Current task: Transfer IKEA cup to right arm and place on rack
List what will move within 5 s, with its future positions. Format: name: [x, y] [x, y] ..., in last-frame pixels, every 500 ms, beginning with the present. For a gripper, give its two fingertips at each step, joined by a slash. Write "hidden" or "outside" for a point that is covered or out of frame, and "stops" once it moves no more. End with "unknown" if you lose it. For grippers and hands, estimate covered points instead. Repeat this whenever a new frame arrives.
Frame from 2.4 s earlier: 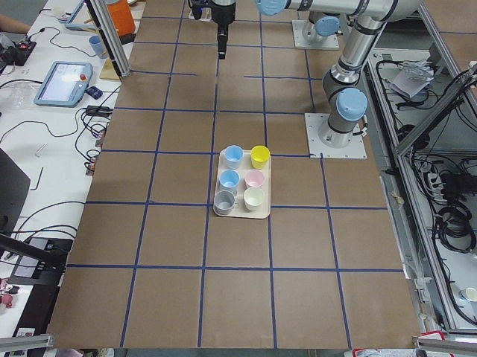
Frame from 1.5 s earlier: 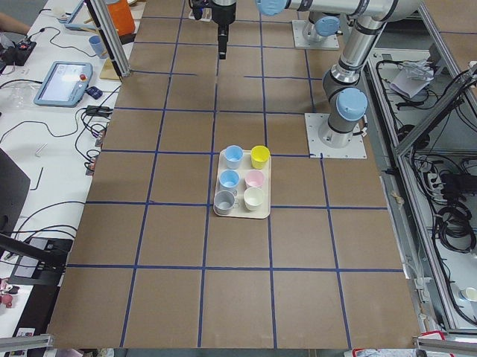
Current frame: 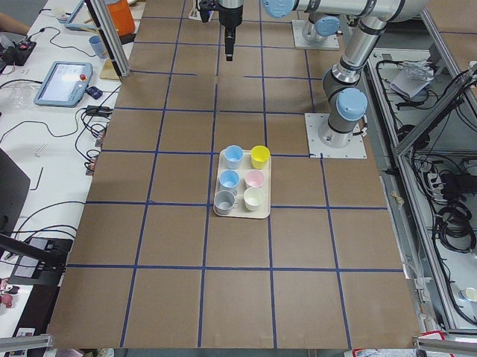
robot's left gripper: [229, 61]/[230, 46] [234, 68]/[233, 52] [249, 93]/[244, 75] [267, 139]/[262, 118] [271, 163]/[268, 143] [269, 171]/[266, 151] [270, 171]/[264, 152] [273, 170]/[264, 152] [273, 170]/[265, 153] [272, 172]/[264, 155] [271, 172]/[265, 159]

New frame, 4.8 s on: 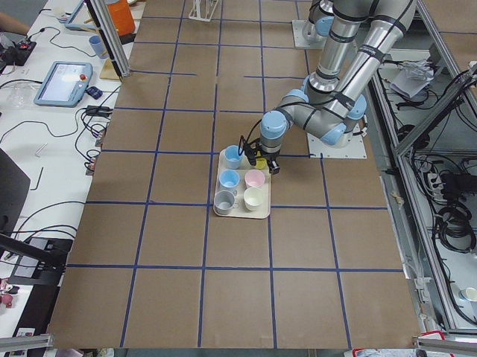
yellow cup: [260, 157] [260, 158] [261, 158] [259, 145] [256, 129] [242, 81] [226, 40] [211, 19] hidden hidden hidden
robot's left gripper: [272, 173]/[264, 157] [270, 170]/[265, 161] [266, 167]/[266, 166] [265, 164]/[265, 163] [263, 138]/[262, 137] [245, 87]/[245, 86] [225, 51]/[225, 50] [202, 23]/[202, 22] outside outside outside

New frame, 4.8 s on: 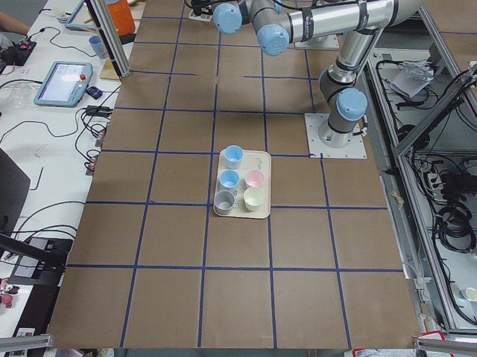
robot's left gripper: outside outside outside outside outside outside outside outside [220, 2]/outside [220, 1]/outside [219, 11]/outside

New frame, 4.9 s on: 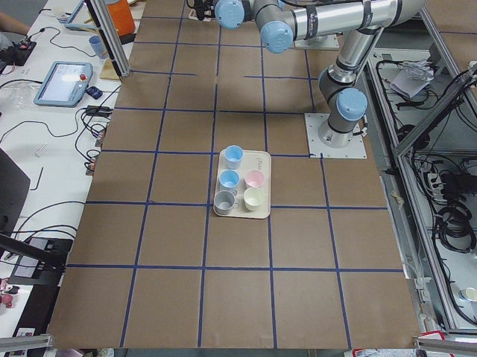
robot's left gripper: [219, 8]/outside [211, 33]/[208, 7] [207, 38]/[209, 18] [219, 44]/[220, 28] [231, 63]/[229, 47] [227, 65]/[227, 50] stops

